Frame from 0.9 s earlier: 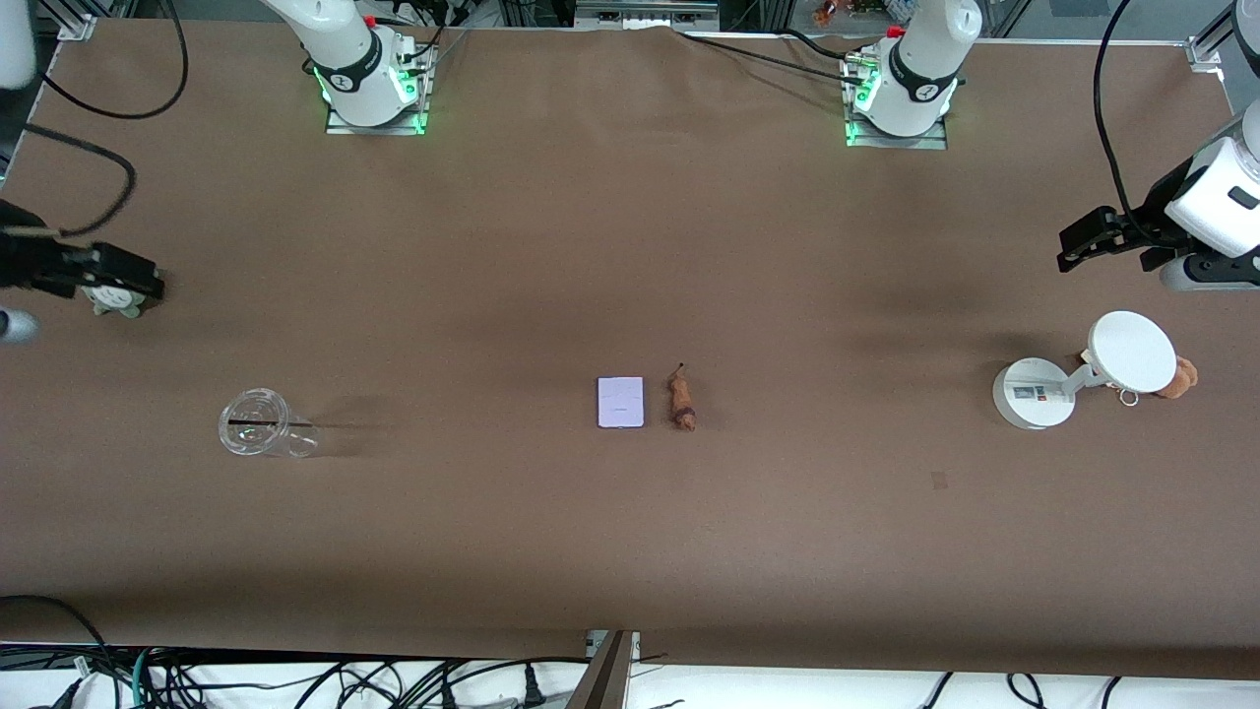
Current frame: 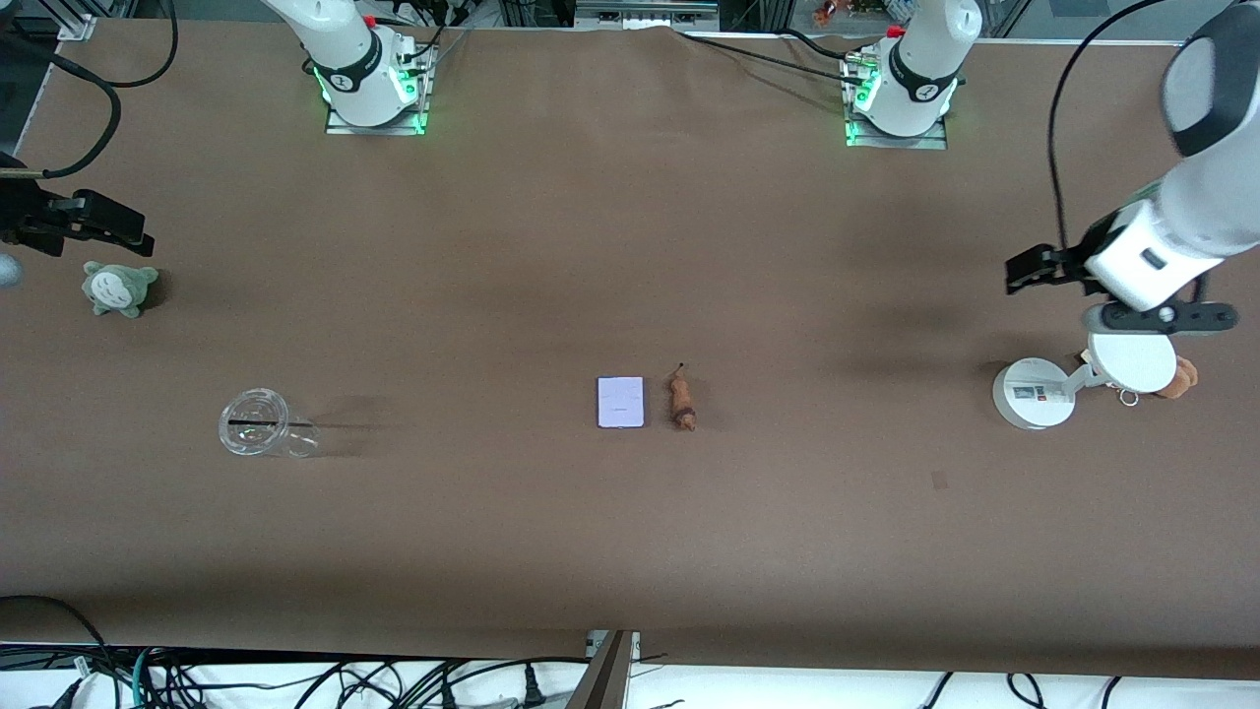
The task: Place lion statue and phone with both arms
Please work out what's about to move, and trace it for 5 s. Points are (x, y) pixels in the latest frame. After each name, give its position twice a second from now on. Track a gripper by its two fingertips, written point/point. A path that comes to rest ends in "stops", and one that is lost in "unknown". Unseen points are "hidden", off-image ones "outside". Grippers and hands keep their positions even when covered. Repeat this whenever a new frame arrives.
brown lion statue: (681, 400) (681, 400) hidden hidden hidden hidden hidden (890, 414) (909, 407) (940, 397) (943, 396)
robot's left gripper: (1010, 287)/(1081, 287) (848, 346)/(913, 337) (704, 408)/(759, 391) (661, 412)/(712, 395) (664, 406)/(699, 393) (691, 423)/(711, 416) (761, 436)/(781, 430) (841, 413)/(862, 408) (913, 406)/(935, 404) (926, 397)/(947, 397) (931, 402)/(968, 401)
robot's right gripper: (66, 249)/(148, 250) (67, 250)/(149, 251) (101, 276)/(177, 277) (126, 289)/(200, 288) (235, 330)/(306, 330) (346, 375)/(407, 380) (483, 391)/(540, 395) (561, 394)/(613, 397) (590, 393)/(642, 396) stops

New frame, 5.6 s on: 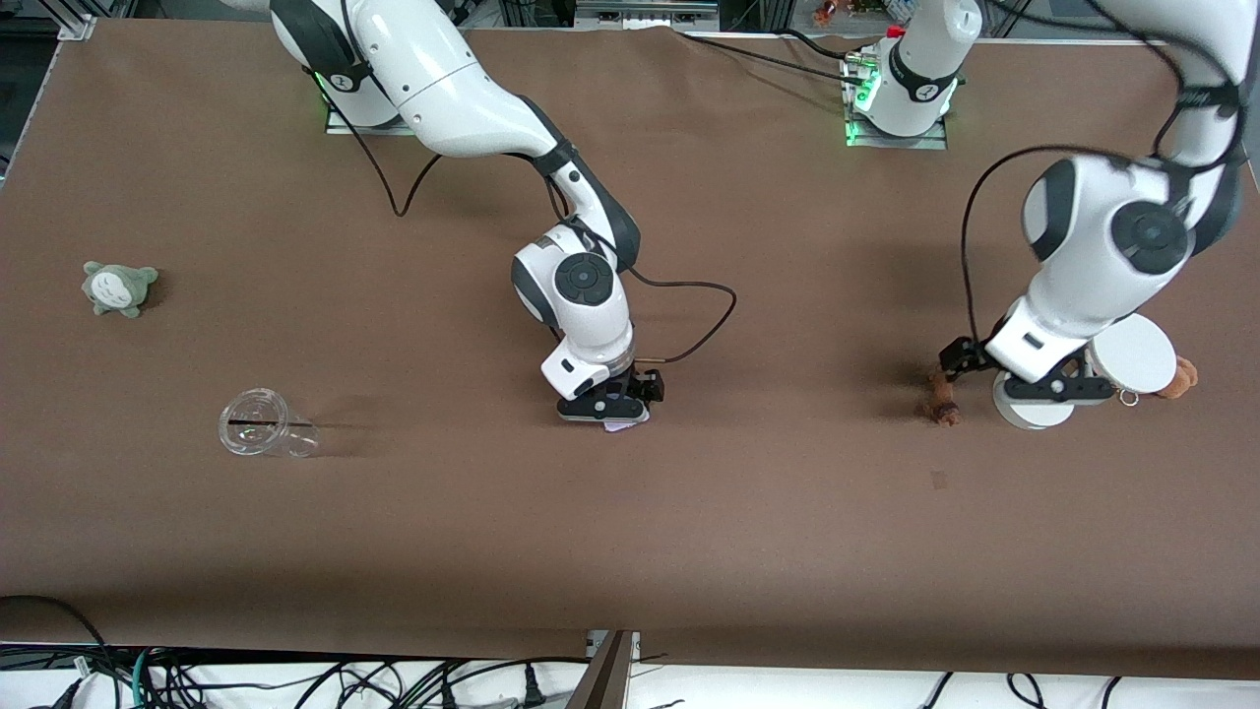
lavender phone: (620, 404) (620, 404) (622, 404) (622, 406) (506, 458) (422, 468) (378, 456) (364, 451) stops
robot's left gripper: (954, 373)/(1016, 372) (1011, 288)/(1086, 286) (1053, 258)/(1135, 259) (1091, 250)/(1177, 252) (1099, 253)/(1185, 254) (1092, 264)/(1179, 267) (1091, 281)/(1175, 282) (1097, 271)/(1183, 274) stops
robot's right gripper: (593, 406)/(645, 408) (590, 410)/(642, 411) (593, 408)/(645, 407) (599, 411)/(644, 410) (487, 457)/(535, 461) (400, 468)/(446, 475) (347, 455)/(393, 459) (339, 450)/(386, 453) (301, 471)/(359, 475) (175, 421)/(247, 426) (121, 325)/(197, 330)

